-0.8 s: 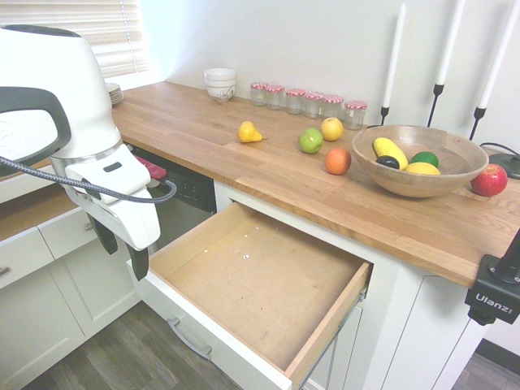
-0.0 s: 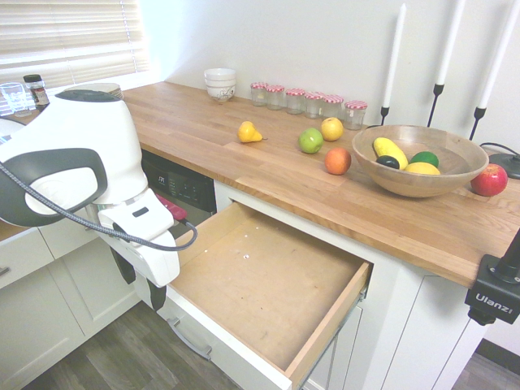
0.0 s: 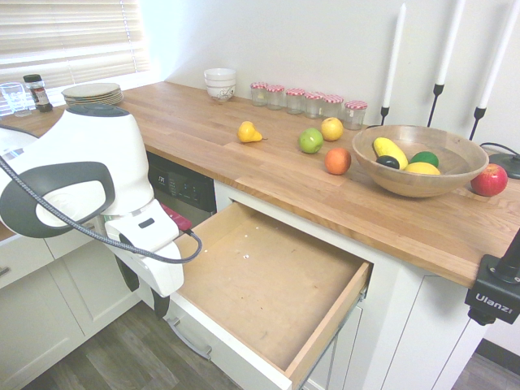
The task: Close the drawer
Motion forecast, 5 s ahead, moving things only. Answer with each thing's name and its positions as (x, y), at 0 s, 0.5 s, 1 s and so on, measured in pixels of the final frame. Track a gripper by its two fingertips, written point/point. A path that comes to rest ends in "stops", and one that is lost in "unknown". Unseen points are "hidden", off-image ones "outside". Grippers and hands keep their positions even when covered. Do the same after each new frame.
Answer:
white-fronted wooden drawer: (251, 294) (251, 294) (251, 294) (251, 294) (251, 294) (251, 294) (253, 293) (263, 284) (279, 270) (290, 259) (296, 252)
gripper: (163, 314)/(138, 290) (167, 349)/(144, 323) (170, 375)/(147, 347) (181, 381)/(157, 355) (184, 377)/(166, 358) (184, 371)/(173, 360) (188, 360)/(187, 359) (211, 342)/(211, 342) (240, 315)/(240, 315) (258, 294)/(258, 294) (277, 278)/(277, 278)

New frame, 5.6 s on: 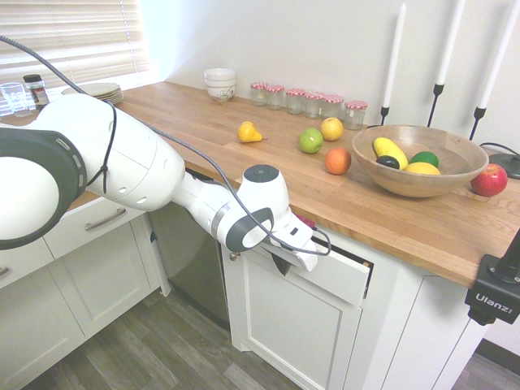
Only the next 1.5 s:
gripper: (285, 271)/(285, 271) (289, 258)/(289, 258) (274, 290)/(274, 290) (242, 286)/(242, 286)

